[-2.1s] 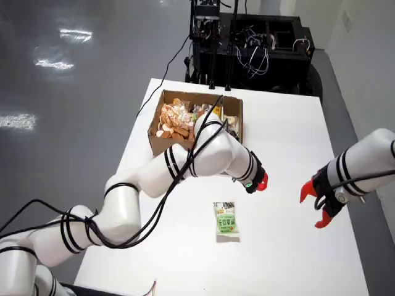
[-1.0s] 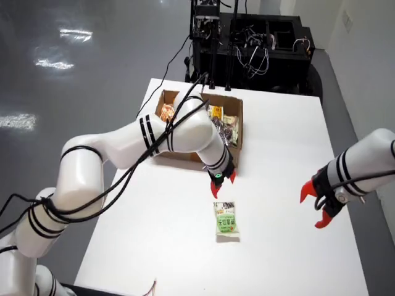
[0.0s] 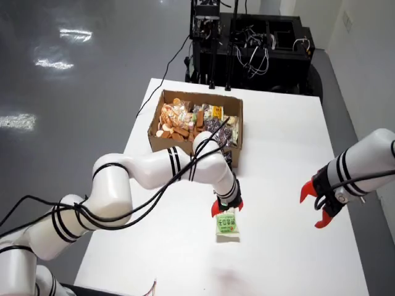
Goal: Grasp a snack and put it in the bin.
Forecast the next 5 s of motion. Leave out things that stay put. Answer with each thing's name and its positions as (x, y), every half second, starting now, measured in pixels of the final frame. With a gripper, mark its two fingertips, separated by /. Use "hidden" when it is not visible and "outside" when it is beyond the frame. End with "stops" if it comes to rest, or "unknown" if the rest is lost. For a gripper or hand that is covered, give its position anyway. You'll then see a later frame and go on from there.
green snack packet: (226, 220) (226, 220) (226, 220) (226, 220) (226, 219) (226, 215) (228, 200) (225, 166) (223, 131) (219, 102) (212, 106)
left gripper: (213, 217)/(239, 211) (214, 219)/(238, 213) (215, 220)/(237, 215) (216, 222)/(236, 217) (218, 221)/(230, 218) (222, 216)/(228, 214) (226, 199)/(230, 198) (223, 163)/(227, 163) (220, 127)/(224, 128) (216, 97)/(219, 98) (206, 83)/(215, 85)

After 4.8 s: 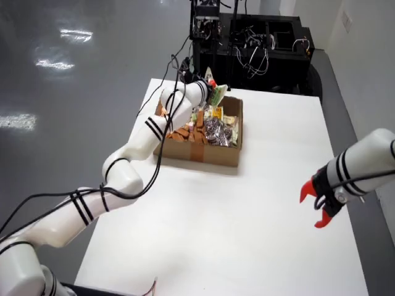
green snack packet: (215, 89) (209, 131) (209, 131) (209, 131) hidden hidden hidden hidden (209, 131) (209, 131) hidden
left gripper: (212, 83)/(215, 84) (199, 84)/(214, 86) (212, 104)/(219, 105) (228, 120)/(231, 119) (235, 144)/(237, 141) (234, 174)/(236, 172) (233, 200)/(235, 198) (232, 209)/(234, 207) (231, 218)/(234, 216) (235, 214)/(238, 212) (245, 203)/(248, 201)

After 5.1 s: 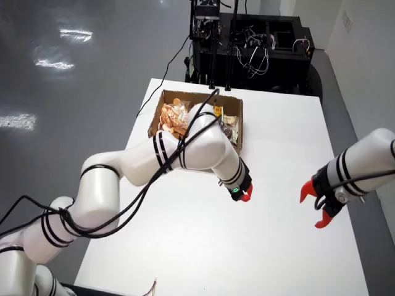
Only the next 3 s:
left gripper: (248, 200)/(250, 198) (258, 187)/(260, 185) (264, 187)/(267, 185) (267, 193)/(269, 191) (265, 188)/(267, 186) stops

